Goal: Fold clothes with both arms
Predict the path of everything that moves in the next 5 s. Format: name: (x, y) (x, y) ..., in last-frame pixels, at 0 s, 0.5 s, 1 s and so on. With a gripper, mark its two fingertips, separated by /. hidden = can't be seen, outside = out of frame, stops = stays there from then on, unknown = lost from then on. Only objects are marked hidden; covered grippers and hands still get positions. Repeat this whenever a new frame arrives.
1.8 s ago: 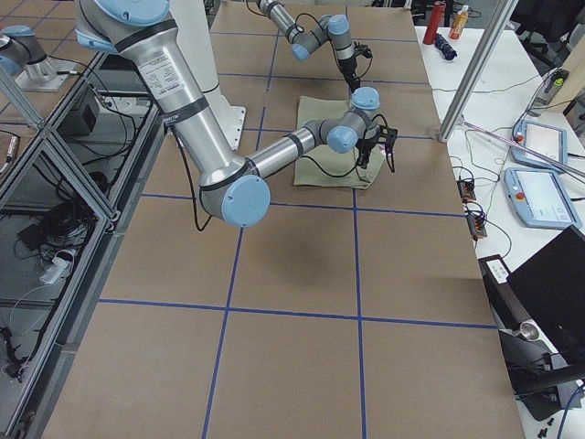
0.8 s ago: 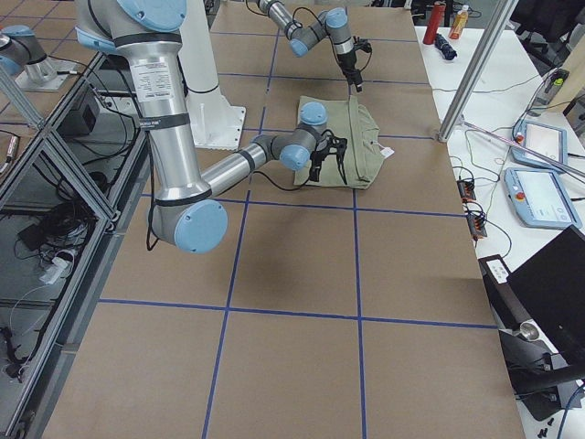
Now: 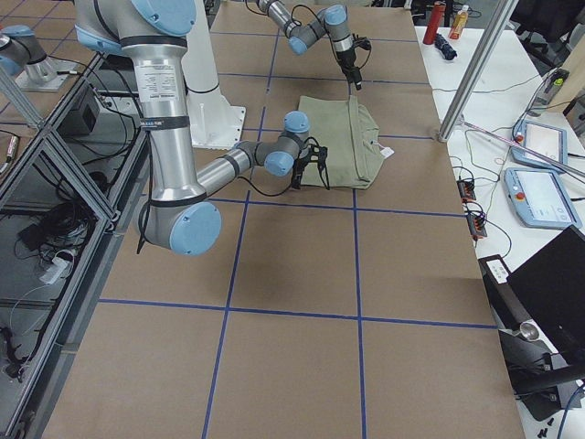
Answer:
olive green shirt: (337, 144) (337, 144) (333, 145) (327, 148) (316, 151) (282, 161) stops
robot's left gripper: (351, 84)/(359, 90) (351, 84)/(359, 90) (351, 84)/(358, 90) (351, 84)/(358, 90) (352, 83)/(360, 89) (354, 82)/(362, 88) (347, 87)/(354, 93) (307, 98)/(313, 104) (285, 108)/(292, 115) (292, 107)/(300, 114) (293, 108)/(300, 115)
robot's right gripper: (302, 171)/(298, 188) (300, 175)/(297, 188) (299, 182)/(298, 183) (294, 182)/(294, 182) (255, 174)/(255, 175) (210, 165)/(210, 167) (218, 152)/(215, 166) (265, 137)/(258, 158) (281, 136)/(274, 158) stops

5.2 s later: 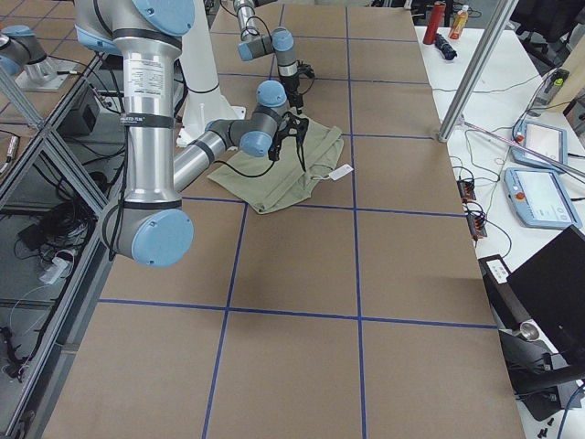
olive green shirt: (282, 161) (282, 161) (283, 160) (294, 154) (314, 141) (326, 136) (331, 137) (337, 137) stops
robot's left gripper: (293, 108)/(299, 115) (292, 110)/(298, 115) (295, 113)/(296, 114) (312, 104)/(312, 104) (344, 92)/(344, 92) (370, 98)/(370, 98) (391, 107)/(391, 107) (397, 110)/(398, 112) (398, 96)/(401, 104) (381, 78)/(382, 88) (363, 63)/(364, 72)
robot's right gripper: (284, 138)/(277, 159) (284, 138)/(277, 159) (284, 138)/(277, 159) (285, 139)/(278, 160) (286, 137)/(279, 158) (288, 138)/(281, 159) (289, 139)/(282, 160) (290, 140)/(283, 161) (293, 141)/(288, 161) (303, 140)/(301, 159) (300, 126)/(302, 141)

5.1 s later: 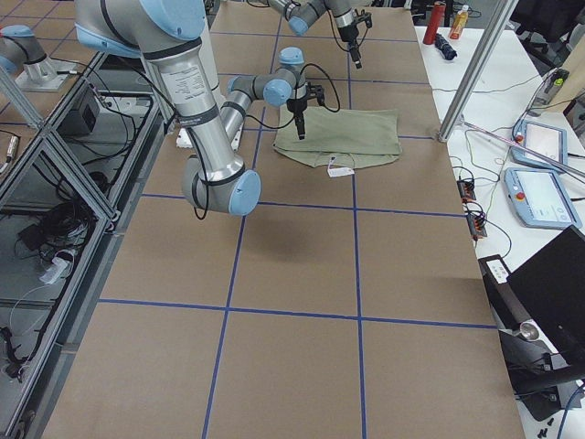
robot's left gripper: (359, 60)/(360, 69) (347, 61)/(347, 70) (345, 63)/(345, 72) (343, 65)/(343, 74) stops
robot's right gripper: (299, 125)/(302, 139) (288, 129)/(294, 141) (286, 134)/(292, 145) (285, 139)/(291, 149) (284, 143)/(290, 153) (284, 147)/(289, 157) (285, 143)/(291, 153) (286, 140)/(291, 151) (287, 142)/(290, 149) stops

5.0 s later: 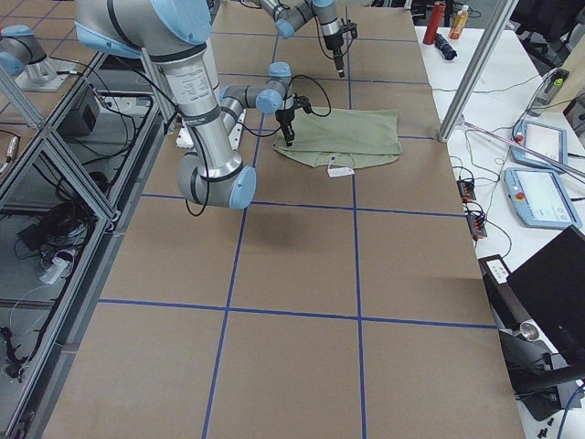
robot's right gripper: (288, 142)/(290, 146) (287, 143)/(289, 146) (288, 146)/(288, 146) (287, 149)/(287, 149) (285, 155)/(285, 155) (287, 154)/(289, 159) (296, 142)/(302, 155) (303, 142)/(309, 155) (307, 149)/(313, 160) (310, 152)/(317, 164) (321, 157)/(327, 169)

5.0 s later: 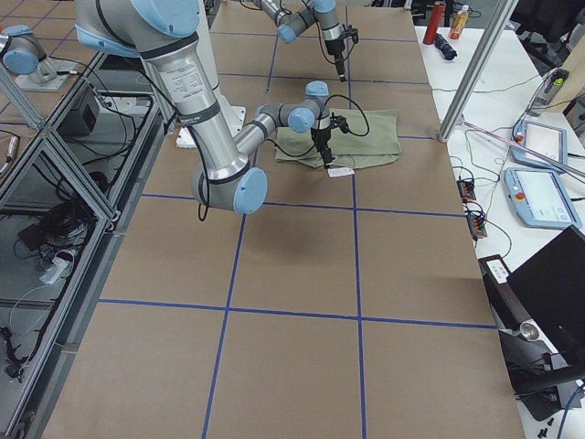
robot's right gripper: (320, 156)/(327, 168) (321, 164)/(328, 176) (327, 152)/(334, 166) (345, 141)/(352, 154) (361, 146)/(369, 158) (364, 148)/(371, 160) (366, 151)/(374, 163) (370, 153)/(379, 165) (373, 158)/(382, 170) (378, 167)/(389, 179) (380, 153)/(391, 166)

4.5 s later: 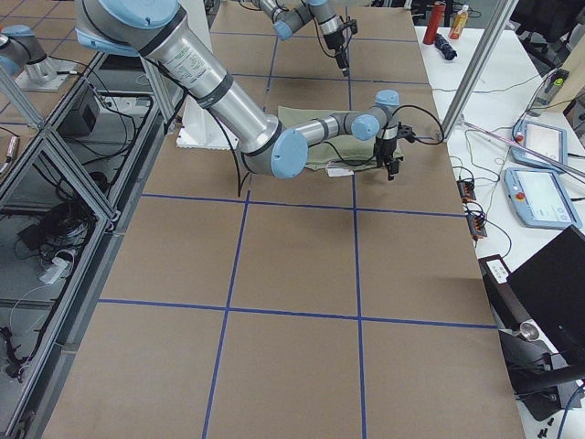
robot's left gripper: (348, 69)/(347, 76) (342, 70)/(342, 77) (313, 87)/(317, 91) (290, 100)/(297, 105) (279, 104)/(286, 112) (272, 108)/(279, 116) (276, 108)/(283, 114) (279, 109)/(285, 114) (280, 110)/(285, 115) stops
robot's right gripper: (379, 168)/(389, 179) (379, 152)/(389, 165) (349, 142)/(358, 158) (330, 133)/(335, 152) (323, 131)/(329, 150) (322, 135)/(327, 153) stops

